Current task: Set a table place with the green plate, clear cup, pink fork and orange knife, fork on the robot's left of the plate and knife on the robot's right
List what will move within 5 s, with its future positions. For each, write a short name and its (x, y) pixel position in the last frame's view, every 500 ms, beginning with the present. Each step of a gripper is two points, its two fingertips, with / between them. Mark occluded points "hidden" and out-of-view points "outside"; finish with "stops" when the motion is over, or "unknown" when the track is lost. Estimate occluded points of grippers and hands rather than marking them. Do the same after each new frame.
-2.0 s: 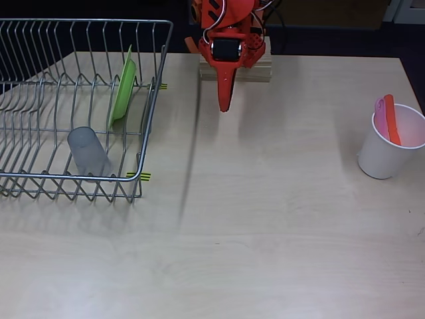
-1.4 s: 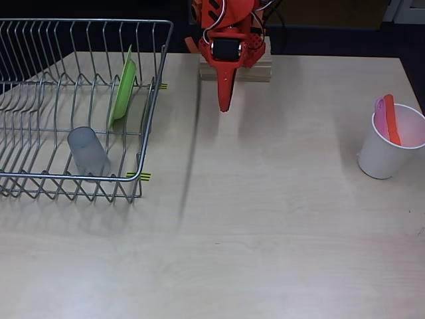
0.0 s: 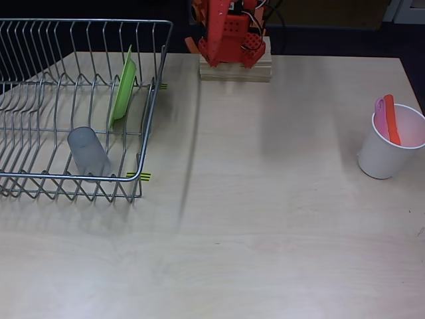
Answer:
green plate: (123, 90) (123, 90) (123, 90) (123, 90) (122, 64) (136, 49) (184, 95) (218, 111) (246, 125) (254, 148) (268, 167)
gripper: (206, 63)/(206, 63) (146, 44)/(139, 42) (145, 58)/(113, 45) (137, 76)/(129, 74) (133, 50)/(132, 49) (167, 28)/(167, 28) (240, 102)/(240, 102) (253, 101)/(253, 101) (265, 107)/(265, 107) (293, 154)/(292, 154) (319, 180)/(309, 178)

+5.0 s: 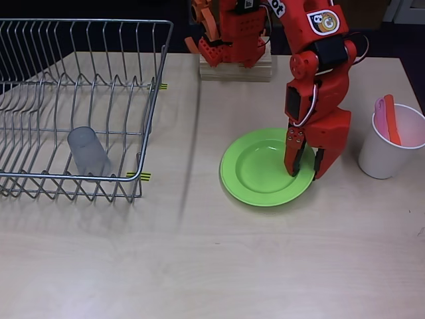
green plate: (268, 167) (269, 166) (262, 164) (253, 172) (256, 175) stops
clear cup: (89, 154) (89, 154) (89, 154) (89, 154) (89, 154) (89, 154) (89, 154) (89, 154) (89, 154) (88, 151) (78, 133)
gripper: (319, 180)/(309, 178) (321, 183)/(296, 177) (308, 174)/(282, 168) (313, 181)/(285, 181) (319, 186)/(291, 187) (276, 152)/(275, 152) (171, 97)/(166, 97) (108, 96)/(59, 99) (109, 134)/(60, 146) (107, 139)/(75, 148) (97, 119)/(67, 126)

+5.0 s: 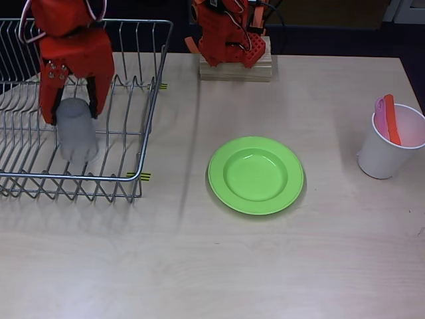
clear cup: (77, 132) (147, 148) (229, 222) (260, 228) (259, 229) (258, 232) (262, 231) stops
gripper: (95, 115)/(64, 121) (173, 127)/(145, 134) (260, 207)/(236, 218) (282, 212)/(257, 220) (285, 219)/(253, 227) (288, 219)/(249, 229) (292, 217)/(254, 232) (306, 184)/(270, 198) (314, 115)/(285, 133) (353, 102)/(339, 121) (375, 88)/outside

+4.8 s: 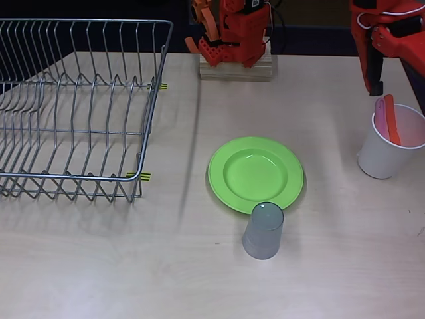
pink fork: (382, 130) (382, 130) (382, 130) (382, 130) (382, 130) (382, 131) (382, 131) (381, 131) (381, 131) (391, 126) (414, 115)
gripper: (375, 86)/outside (375, 92)/(405, 112) (377, 87)/(394, 100) (372, 93)/(390, 106) (367, 99)/(380, 107) (368, 105)/(373, 109) (368, 106)/(378, 113) (368, 105)/(378, 111) (370, 106)/(377, 111) (387, 102)/(387, 102) (417, 77)/(417, 77)

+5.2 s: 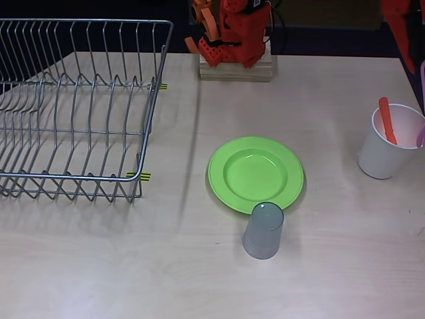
pink fork: (424, 110) (353, 159) (339, 185) (339, 186) (335, 191) (328, 193) (324, 187) stops
gripper: (417, 76)/(417, 76) (348, 129)/(348, 129) (335, 154)/(335, 154) (332, 150)/(332, 151) (316, 157)/(317, 160) (313, 159)/(315, 167) (310, 148)/(311, 151) (329, 116)/(329, 116) (369, 87)/(384, 98) (374, 95)/(388, 106) (376, 101)/(386, 108)

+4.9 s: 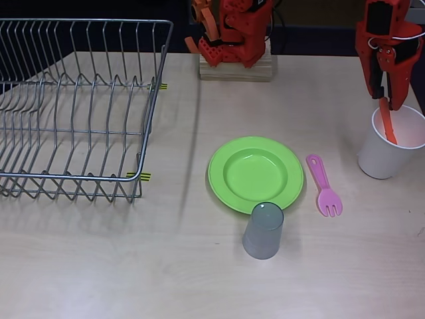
orange knife: (389, 132) (389, 132) (391, 130) (411, 99) (353, 81) (256, 111) (216, 142) (197, 166) (195, 175) (206, 177) (208, 178)
gripper: (376, 100)/(386, 107) (378, 103)/(382, 105) (385, 103)/(385, 103) (408, 66)/(408, 66) (349, 42)/(349, 42) (246, 78)/(246, 78) (209, 104)/(209, 104) (195, 134)/(195, 134) (194, 143)/(194, 143) (206, 146)/(206, 146) (209, 145)/(208, 145)

